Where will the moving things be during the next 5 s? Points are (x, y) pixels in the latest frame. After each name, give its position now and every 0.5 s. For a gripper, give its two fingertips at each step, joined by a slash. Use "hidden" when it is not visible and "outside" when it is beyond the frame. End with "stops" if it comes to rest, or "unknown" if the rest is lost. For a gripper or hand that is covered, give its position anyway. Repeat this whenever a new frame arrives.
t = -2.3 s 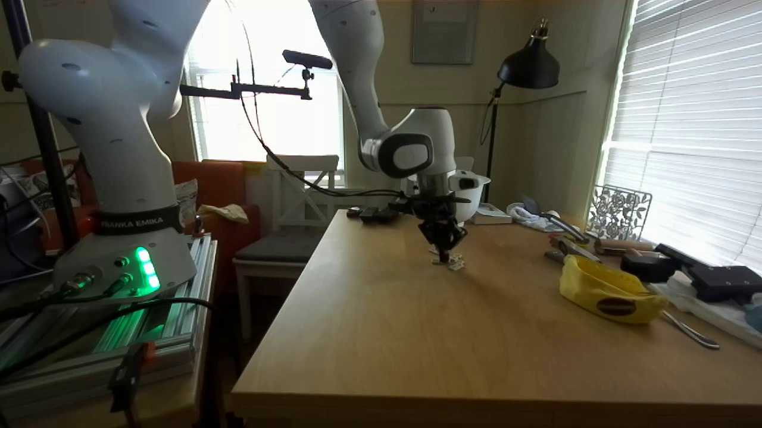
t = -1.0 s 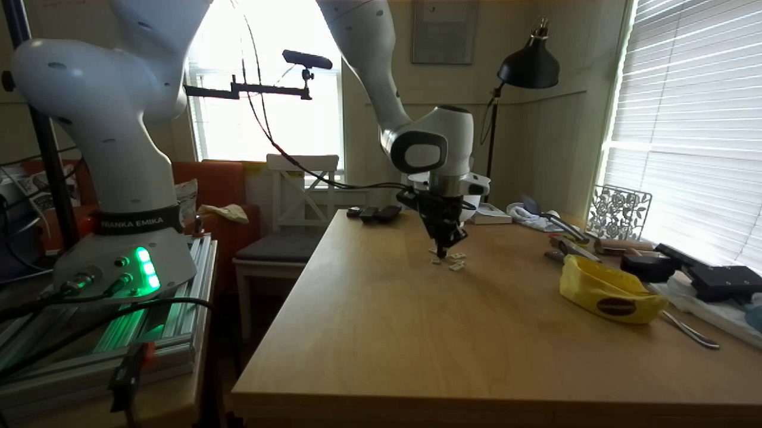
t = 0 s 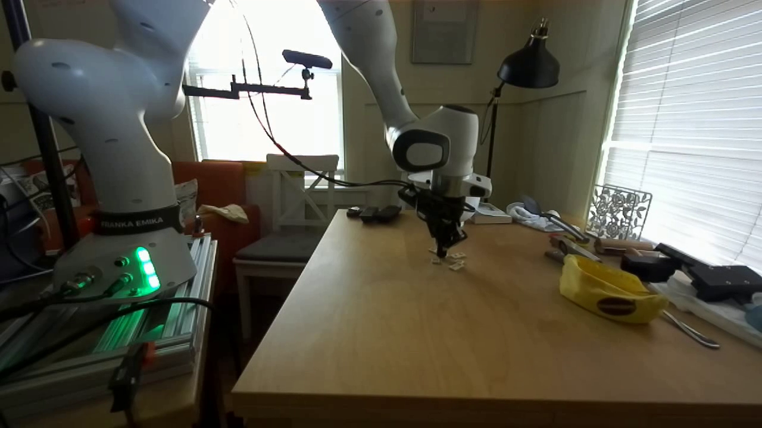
gripper: (442, 256)/(442, 256) (442, 256)/(442, 256) (442, 255)/(442, 255) (442, 255)/(442, 255) (442, 254)/(442, 254) (441, 250)/(440, 250) (437, 244)/(437, 244) (428, 250)/(428, 250) (439, 254)/(439, 254) stops

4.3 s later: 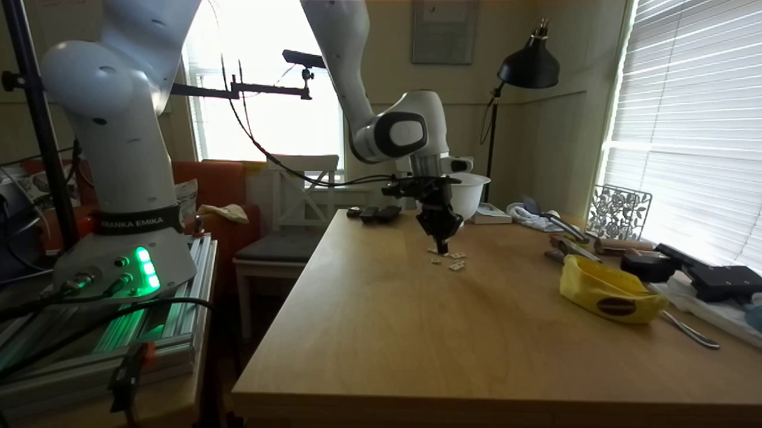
small cream letter tile: (437, 263) (437, 263) (437, 263) (437, 263) (437, 263) (437, 263) (438, 263) (442, 264) (446, 264) (451, 264) (454, 263)

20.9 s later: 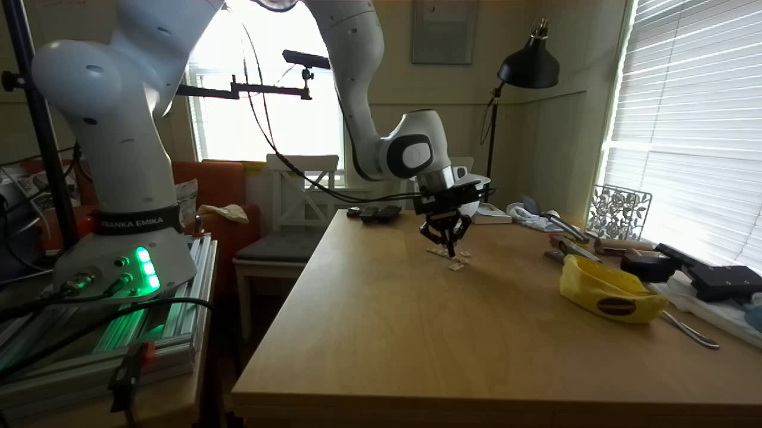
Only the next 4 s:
gripper: (452, 254)/(452, 254) (451, 253)/(451, 253) (451, 253)/(450, 253) (452, 253)/(452, 253) (456, 251)/(456, 251) (453, 247)/(453, 247) (450, 242)/(448, 243) (458, 237)/(438, 238) (458, 234)/(428, 232)

